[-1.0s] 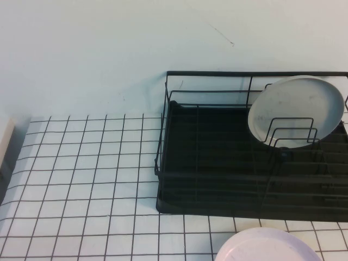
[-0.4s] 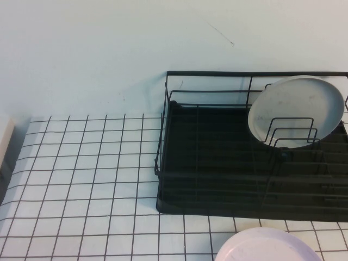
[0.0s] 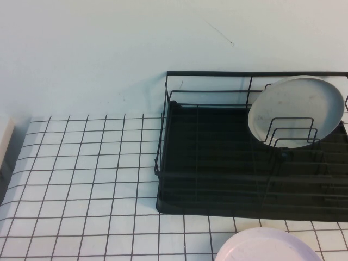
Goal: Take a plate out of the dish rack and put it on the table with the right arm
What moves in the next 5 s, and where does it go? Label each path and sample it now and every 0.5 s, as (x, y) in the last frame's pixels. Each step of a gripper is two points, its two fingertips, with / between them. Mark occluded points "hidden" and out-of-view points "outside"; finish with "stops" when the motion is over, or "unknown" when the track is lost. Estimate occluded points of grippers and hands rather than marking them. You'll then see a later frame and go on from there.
grey plate: (296, 111) (296, 111) (296, 111) (296, 111) (296, 111) (296, 111) (296, 111) (309, 78) (346, 83) (276, 254) (276, 258)
robot gripper: outside outside outside outside outside outside (291, 91)/(297, 69) (320, 50)/(325, 44) outside (304, 239)/(307, 246) (304, 247)/(308, 252)

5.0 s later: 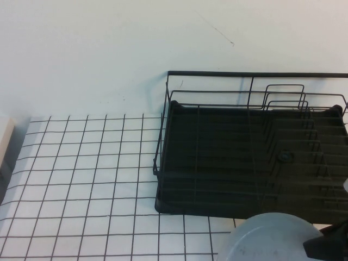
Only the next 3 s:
robot gripper: (304, 247)/(308, 252) (347, 253)/(341, 231) outside outside outside outside outside

